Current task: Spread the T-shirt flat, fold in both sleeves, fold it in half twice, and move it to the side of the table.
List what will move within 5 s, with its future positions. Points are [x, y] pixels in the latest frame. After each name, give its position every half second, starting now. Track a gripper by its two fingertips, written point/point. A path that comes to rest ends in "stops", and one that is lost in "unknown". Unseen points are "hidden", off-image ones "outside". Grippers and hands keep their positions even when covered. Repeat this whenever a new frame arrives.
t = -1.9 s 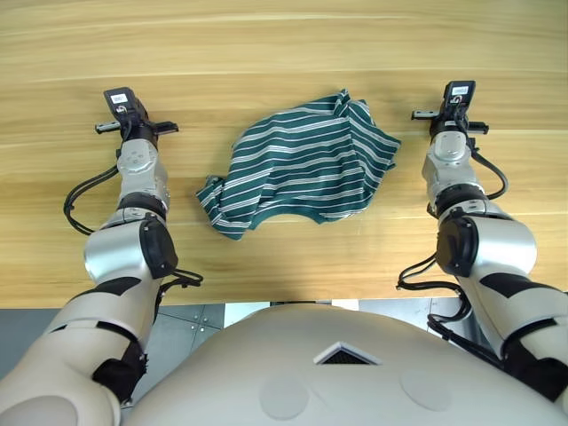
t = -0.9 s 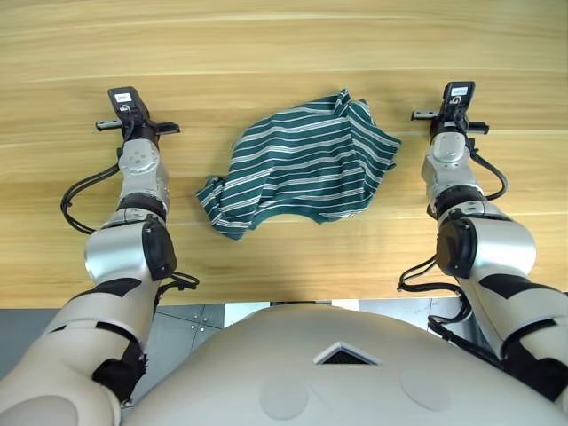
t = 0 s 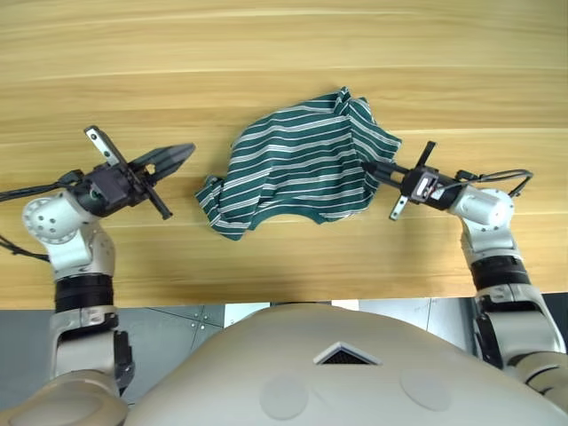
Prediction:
green and white striped T-shirt: [302, 166] [302, 166] [303, 167] [307, 163] [310, 155] [312, 147] [312, 147] [312, 147] [313, 154] [314, 187] [315, 220]
left gripper: [193, 144]/[195, 147] [223, 178]/[224, 182] [236, 198]/[236, 202] [247, 181]/[247, 186] [232, 160]/[232, 164] [217, 138]/[217, 142] [223, 151]/[223, 162] [229, 163]/[229, 181] [232, 175]/[232, 198] [219, 188]/[219, 204] [206, 201]/[206, 209]
right gripper: [362, 162]/[361, 166] [335, 192]/[335, 196] [337, 154]/[336, 159] [356, 164]/[355, 168] [361, 165]/[360, 169] [366, 167]/[366, 170] [369, 173]/[368, 182] [371, 179]/[369, 193] [377, 189]/[375, 207] [395, 217]/[395, 229] [414, 244]/[415, 252]

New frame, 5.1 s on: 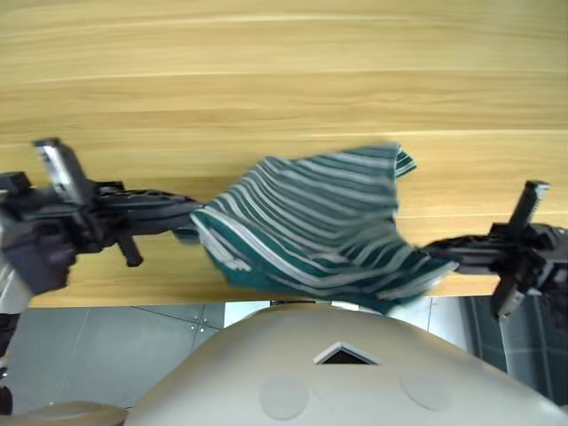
green and white striped T-shirt: [315, 226] [312, 191] hidden [307, 106] [306, 123] [305, 138] stops
left gripper: [203, 204]/[203, 210] [218, 115]/[217, 120] outside [224, 134]/[227, 142] [227, 182]/[228, 196] [196, 169]/[207, 204] [162, 100]/[192, 159] [187, 114]/[215, 176] [204, 135]/[224, 190] [205, 138]/[223, 192] [186, 111]/[212, 175]
right gripper: [417, 249]/[419, 256] [425, 133]/[426, 140] outside [382, 187]/[381, 197] [387, 204]/[382, 218] [422, 187]/[404, 220] [458, 141]/[424, 192] [447, 133]/[412, 182] [442, 128]/[408, 176] [443, 122]/[405, 169] [449, 113]/[407, 164]

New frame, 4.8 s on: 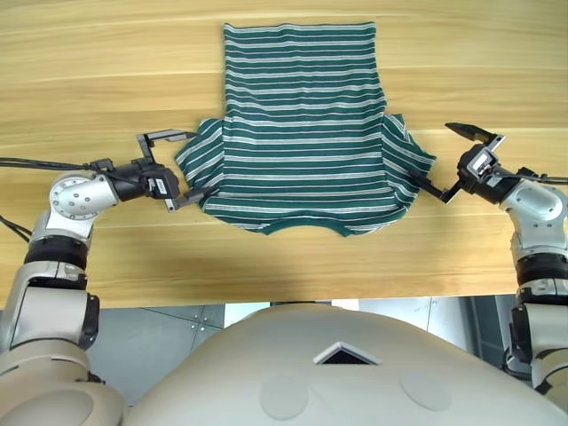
left gripper: [200, 134]/[218, 188] [162, 90]/[189, 157] [139, 80]/[154, 141] [169, 112]/[172, 162] [180, 124]/[182, 162] [182, 136]/[184, 160] [187, 156]/[187, 166] [190, 166]/[190, 170] [190, 161]/[190, 166] [192, 149]/[192, 154] [210, 137]/[210, 142]
right gripper: [445, 124]/[407, 171] [468, 95]/[418, 149] [494, 73]/[434, 129] [473, 83]/[417, 137] [465, 81]/[410, 136] [465, 78]/[410, 132] [466, 77]/[411, 131] [467, 77]/[411, 130] [465, 78]/[410, 132] [463, 80]/[408, 135] [460, 81]/[406, 137]

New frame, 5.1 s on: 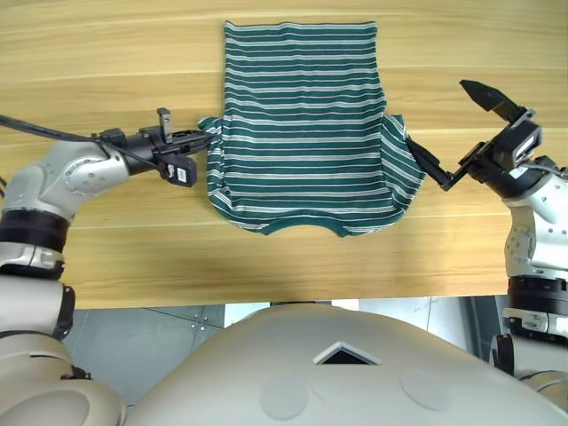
left gripper: [215, 134]/[215, 138] [249, 146]/[248, 151] [266, 151]/[265, 155] [269, 155]/[268, 160] [270, 159]/[269, 170] [260, 156]/[267, 187] [250, 152]/[265, 204] [249, 153]/[266, 208] [250, 154]/[268, 209] [250, 155]/[271, 209] [256, 163]/[273, 216]
right gripper: [460, 82]/[406, 138] [456, 81]/[403, 138] [453, 81]/[400, 139] [449, 83]/[397, 141] [437, 90]/[389, 150] [436, 91]/[388, 149] [436, 91]/[388, 148] [437, 92]/[388, 148] [438, 92]/[389, 149] [439, 92]/[390, 149] [440, 107]/[402, 157]

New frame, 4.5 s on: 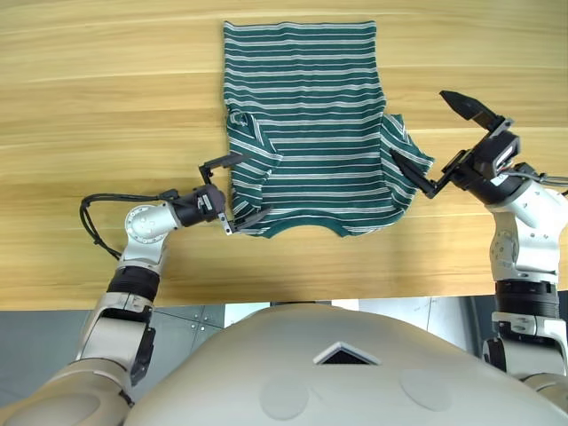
green and white striped T-shirt: [312, 133] [311, 133] [310, 133] [310, 133] [309, 132] [306, 130] stops
left gripper: [250, 155]/[271, 209] [256, 163]/[273, 216] [261, 170]/[275, 223] stops
right gripper: [439, 92]/[390, 149] [440, 107]/[402, 157] [441, 121]/[415, 165] [430, 139]/[419, 167] [421, 152]/[418, 162] [395, 147]/[394, 152] [355, 135]/[354, 139] [344, 136]/[340, 144] [371, 132]/[353, 156] [402, 143]/[371, 191] [379, 174]/[355, 222]

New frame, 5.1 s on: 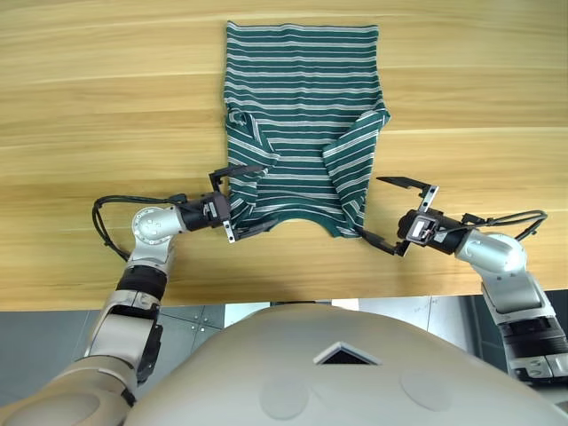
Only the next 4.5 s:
green and white striped T-shirt: [303, 128] [303, 128] [303, 129] [303, 129] [303, 128] [303, 128] [302, 127] [300, 127] [299, 144] [298, 171]
left gripper: [264, 168]/[279, 221] [223, 140]/[250, 210] [209, 192]/[214, 242] [231, 176]/[236, 228] [243, 179]/[246, 221] [248, 195]/[247, 219] [249, 203]/[247, 212] [247, 205]/[245, 210] [244, 218]/[243, 223] [244, 237]/[242, 242]
right gripper: [375, 178]/[353, 226] [394, 178]/[368, 233] [394, 187]/[377, 237] [376, 183]/[361, 233] [364, 190]/[353, 231] [355, 205]/[350, 230] [350, 211]/[348, 225] [352, 217]/[352, 225] [363, 231]/[363, 236] [378, 247]/[378, 253]

